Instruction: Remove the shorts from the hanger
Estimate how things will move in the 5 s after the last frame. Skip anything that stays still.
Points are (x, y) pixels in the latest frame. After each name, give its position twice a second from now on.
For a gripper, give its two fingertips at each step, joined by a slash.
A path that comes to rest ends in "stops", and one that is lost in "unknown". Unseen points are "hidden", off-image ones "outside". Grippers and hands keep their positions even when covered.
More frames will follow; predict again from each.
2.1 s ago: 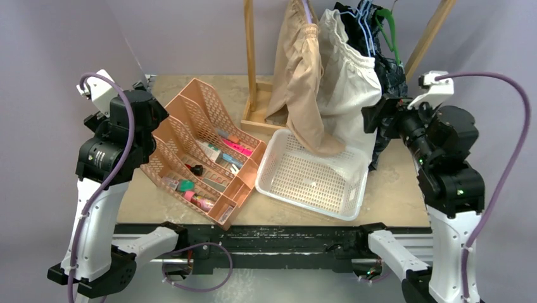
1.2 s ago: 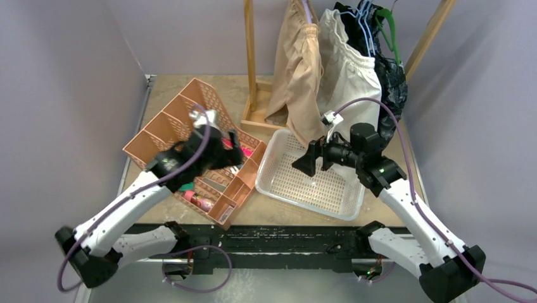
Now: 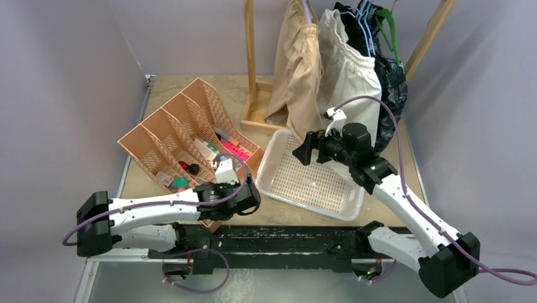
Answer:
orange desk organizer: (192, 151) (185, 142) (176, 129) (171, 123) (170, 123) (170, 122) (168, 116) (169, 115) (169, 115) (168, 113) (164, 107)
robot's left gripper: (230, 203)/(254, 196) (205, 181)/(227, 169) (188, 167)/(209, 154) (188, 157)/(209, 143) (179, 192)/(195, 172) (166, 188)/(181, 167) (148, 177)/(161, 156) (151, 170)/(166, 149) (185, 163)/(202, 148) (170, 159)/(191, 147) (166, 160)/(187, 150)
robot's right gripper: (293, 152)/(312, 146) (288, 155)/(306, 149) stops

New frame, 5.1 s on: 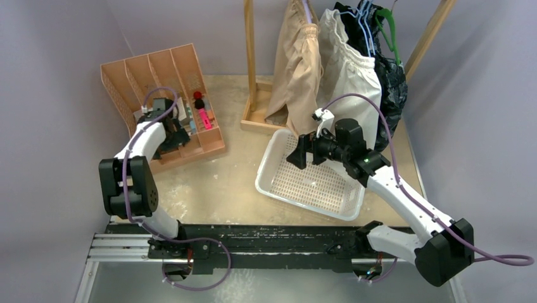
orange desk organizer: (163, 106) (160, 100) (160, 98) (160, 98) (160, 94) (162, 86) stops
white plastic basket: (312, 175) (312, 175) (312, 175) (312, 175) (312, 175) (312, 175) (312, 175) (312, 175) (292, 179) (263, 184) (263, 184)
robot's left gripper: (161, 157)/(182, 146) (151, 148)/(172, 138) (154, 160)/(171, 141) (168, 166)/(176, 145) (162, 150)/(173, 131) (160, 142)/(174, 126) (160, 139)/(176, 123) (149, 143)/(167, 125) (139, 153)/(158, 133) (114, 166)/(131, 141) (163, 148)/(178, 130)
robot's right gripper: (287, 159)/(304, 151) (288, 159)/(305, 152) (287, 159)/(305, 151) (288, 158)/(305, 150) (291, 158)/(309, 150) (292, 160)/(311, 152) (294, 159)/(313, 153) (255, 160)/(279, 158) (236, 159)/(260, 156) (190, 183)/(212, 170) (258, 145)/(283, 137)

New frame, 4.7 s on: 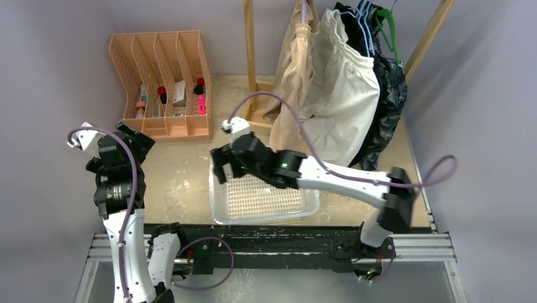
white plastic basket: (263, 184) (263, 184) (263, 184) (262, 184) (220, 183) (205, 182) (202, 181) (198, 177) (190, 162) (186, 158) (175, 157)
tan shorts: (292, 82) (298, 82) (304, 75) (303, 76) (302, 83) stops
robot's left gripper: (123, 160)/(141, 136) (186, 149)/(203, 135) (218, 161)/(237, 154) (206, 158)/(227, 149) (181, 156)/(204, 144) (174, 161)/(198, 148) (181, 162)/(203, 148) (189, 147)/(208, 134) (186, 131)/(205, 118) (175, 128)/(196, 114) (153, 148)/(175, 131)
robot's right gripper: (215, 170)/(239, 158) (292, 136)/(317, 132) (305, 141)/(331, 138) (292, 173)/(315, 172) (249, 190)/(272, 185) (238, 185)/(260, 183) (227, 186)/(249, 188) (226, 182)/(247, 183) (220, 173)/(240, 172) (234, 156)/(256, 153) (205, 163)/(225, 159)

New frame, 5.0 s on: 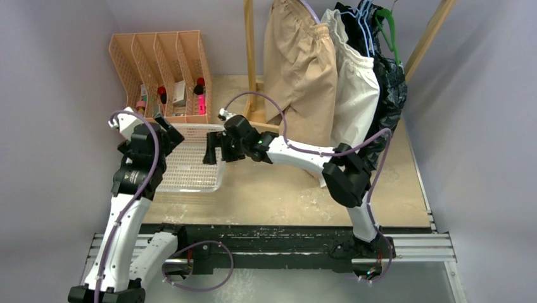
tan shorts: (302, 85) (302, 85) (302, 85) (302, 85) (302, 85) (302, 85) (302, 86) (299, 88) (297, 86) (302, 95) (308, 121)
lilac hanger: (307, 13) (307, 13) (307, 13) (307, 13) (307, 13) (307, 13) (307, 13) (304, 13) (309, 12) (308, 28) (309, 67)
robot's left gripper: (152, 149)/(173, 131) (157, 148)/(179, 131) (168, 147)/(191, 136) (167, 149)/(190, 137) (168, 152)/(191, 141) (169, 152)/(192, 141) (169, 152)/(192, 141) (169, 153)/(192, 141) (168, 153)/(192, 141) (168, 153)/(191, 141) (161, 152)/(184, 139)
robot's right gripper: (203, 162)/(223, 159) (240, 132)/(267, 124) (305, 78)/(336, 77) (317, 66)/(345, 66) (315, 63)/(336, 62) (316, 59)/(328, 57) (325, 55)/(327, 55) (319, 57)/(320, 56) (319, 51)/(321, 51) (319, 70)/(321, 70) (336, 119)/(338, 119)

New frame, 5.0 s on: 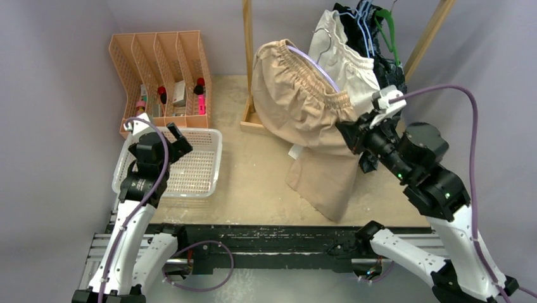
tan shorts: (309, 122) (285, 155) (286, 168) (286, 168) (286, 168) (287, 168) stops
lilac hanger: (309, 69) (269, 117) (263, 130) (263, 131) (263, 131) (264, 131) (266, 131) (270, 130) (274, 129) (277, 127) (276, 116)
robot's left gripper: (161, 152)/(184, 139) (162, 139)/(185, 126) (211, 136)/(230, 126) (222, 129)/(238, 120) (230, 129)/(238, 125) (230, 130)/(230, 130) (224, 125)/(224, 125) (225, 125)/(225, 125) (225, 127)/(225, 127) (231, 129)/(231, 129) (224, 144)/(237, 139)
robot's right gripper: (336, 122)/(338, 122) (308, 154)/(309, 153) (300, 162)/(301, 161) (301, 162)/(302, 161) (301, 162)/(302, 161) (303, 165)/(304, 164) (307, 167)/(308, 166) (315, 172)/(316, 171) (319, 174)/(320, 173) (321, 169)/(322, 168) (312, 154)/(313, 153)

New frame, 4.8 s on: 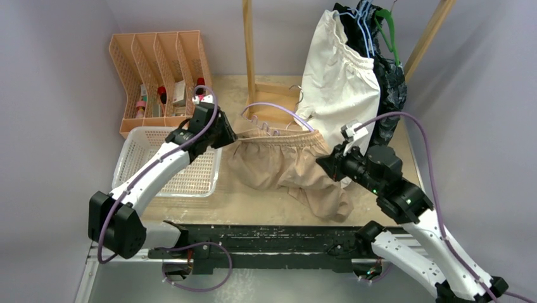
lilac hanger: (278, 118) (271, 111) (268, 121) (264, 125) (263, 120) (259, 117) (246, 113) (211, 107) (201, 108) (212, 115) (223, 121)
robot's left gripper: (230, 139)/(235, 137) (234, 147)/(250, 142) (253, 148)/(268, 141) (279, 130)/(286, 121) (287, 123)/(287, 123) (278, 126)/(278, 126) (268, 118)/(268, 118) (237, 100)/(237, 100) (206, 102)/(206, 102) (230, 111)/(230, 111) (243, 114)/(243, 114)
robot's right gripper: (317, 159)/(318, 158) (302, 150)/(304, 149) (297, 156)/(298, 156) (294, 163)/(295, 163) (293, 164)/(295, 164) (290, 171)/(301, 166) (290, 177)/(290, 177) (283, 186)/(283, 186) (263, 169)/(263, 169) (271, 159)/(284, 149) (266, 173)/(278, 160)

